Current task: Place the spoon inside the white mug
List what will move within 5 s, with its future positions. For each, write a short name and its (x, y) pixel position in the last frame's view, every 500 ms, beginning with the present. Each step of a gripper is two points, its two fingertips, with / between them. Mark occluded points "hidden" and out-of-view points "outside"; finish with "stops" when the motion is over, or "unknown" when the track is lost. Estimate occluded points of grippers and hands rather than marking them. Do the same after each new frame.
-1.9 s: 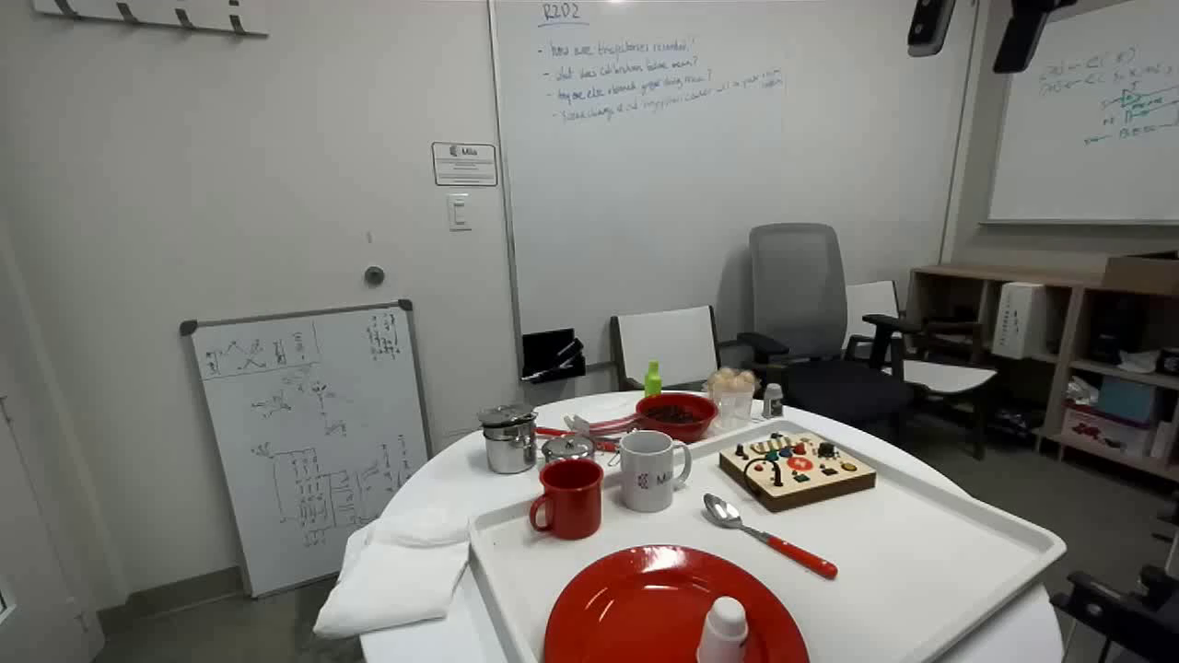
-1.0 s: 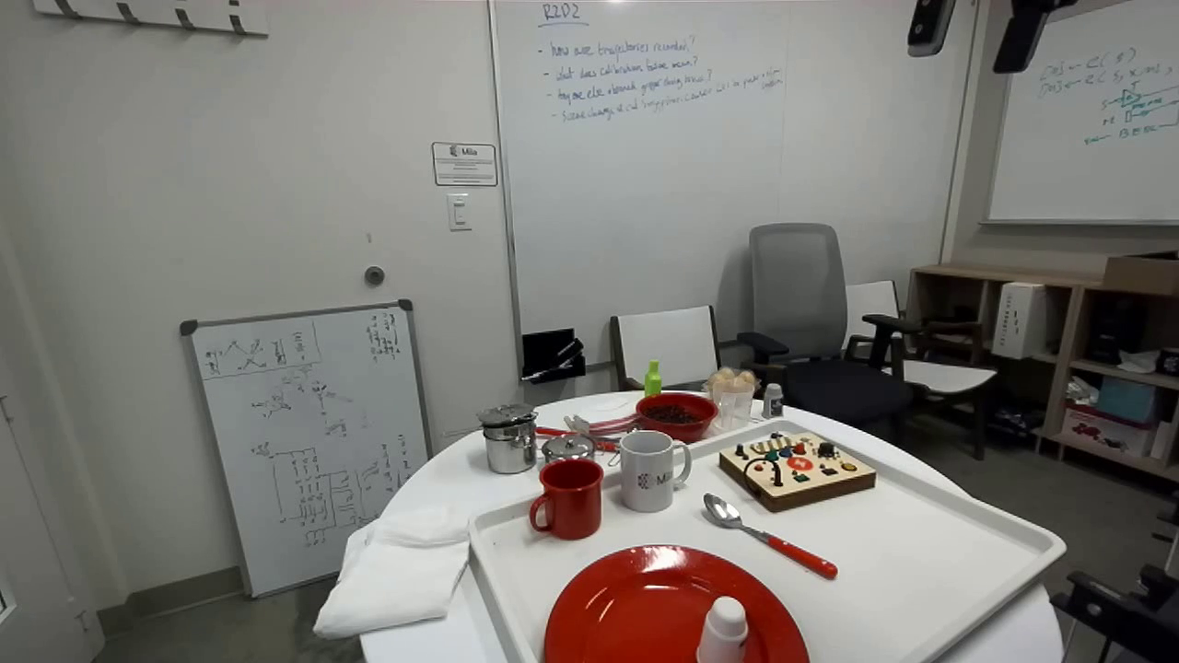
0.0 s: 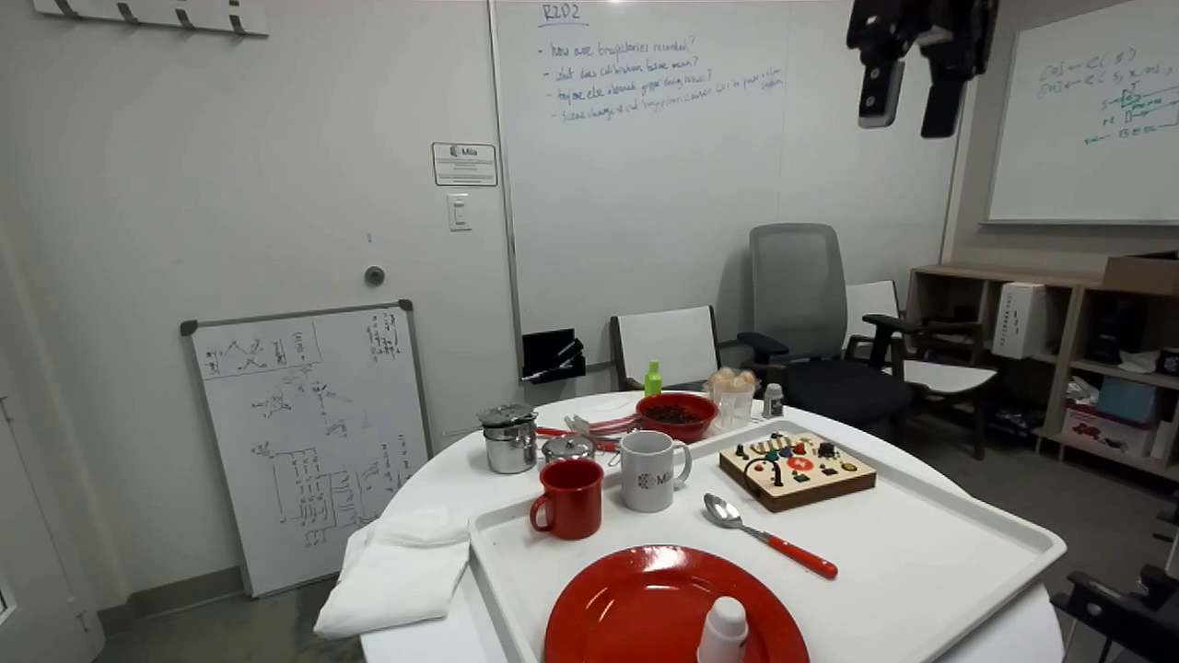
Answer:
gripper: (931, 139)/(873, 131) (894, 282)/(853, 293) (897, 299)/(855, 313) (871, 357)/(843, 376) (865, 438)/(838, 457) (854, 457)/(823, 472) (838, 463)/(806, 484) (820, 486)/(782, 511) (829, 511)/(801, 543) (823, 530)/(807, 564) (814, 538)/(795, 573)

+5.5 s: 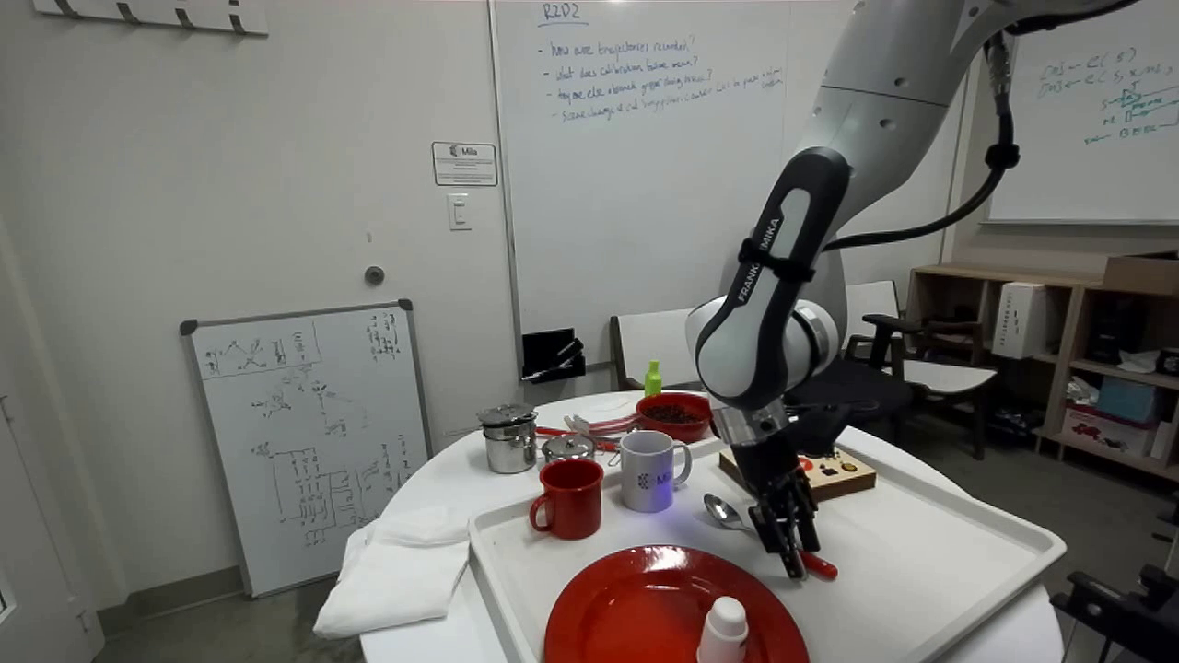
red-handled metal spoon: (768, 536) (767, 535) (766, 534) (782, 495) (791, 433) (772, 382) (759, 372) (760, 368) (726, 338) (705, 350) (702, 361)
gripper: (814, 553)/(799, 579) (811, 559)/(806, 567) (810, 554)/(805, 561) (819, 518)/(816, 525) (847, 435)/(844, 444) (818, 361)/(817, 372) (799, 358)/(798, 369) (805, 350)/(805, 361) (767, 303)/(770, 313) (737, 320)/(741, 329) (733, 333)/(738, 342)

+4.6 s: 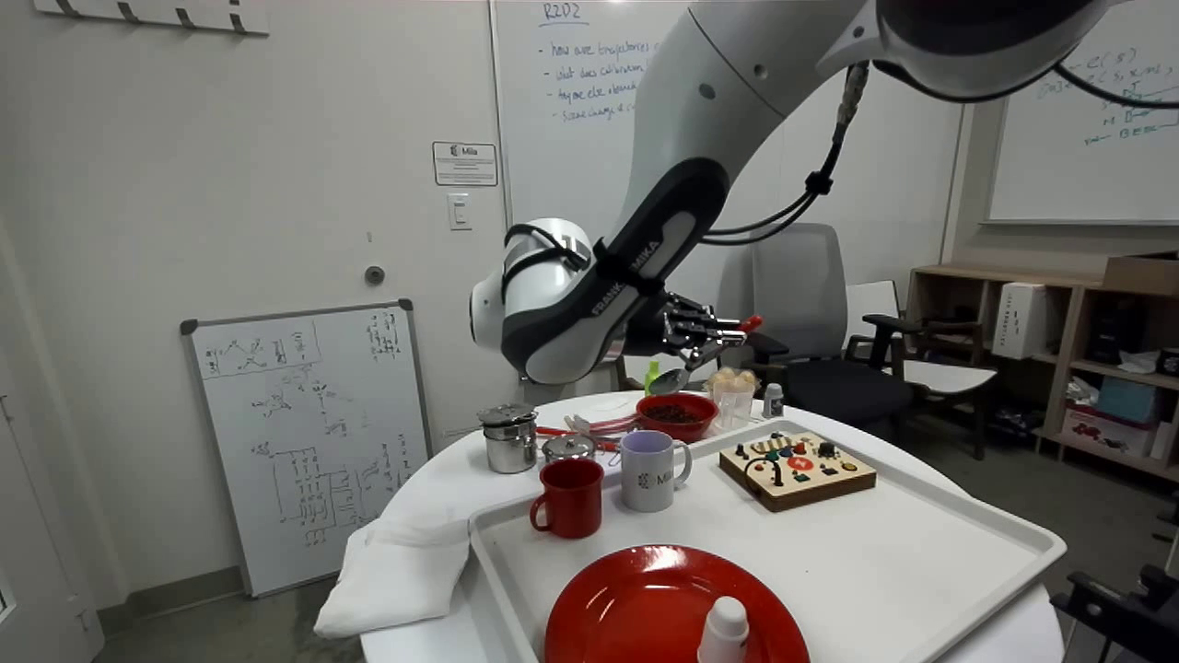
gripper: (737, 326)/(741, 335) (734, 334)/(738, 343) (730, 331)/(735, 340) (720, 321)/(726, 328) (705, 328)/(713, 334) (686, 325)/(694, 330) (690, 325)/(698, 331) (694, 332)/(703, 337) stops

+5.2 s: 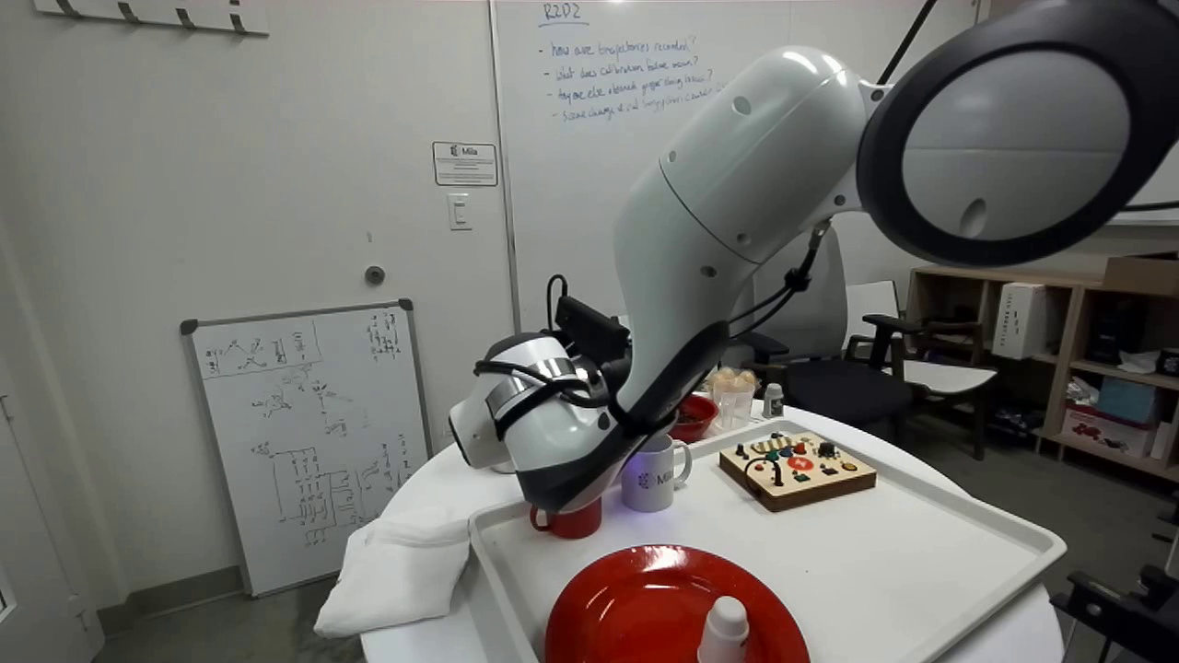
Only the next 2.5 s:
gripper: (691, 337)/(700, 342) (687, 334)/(700, 341) (673, 329)/(708, 349) (652, 307)/(689, 335) (639, 272)/(661, 313) (636, 279)/(640, 328)

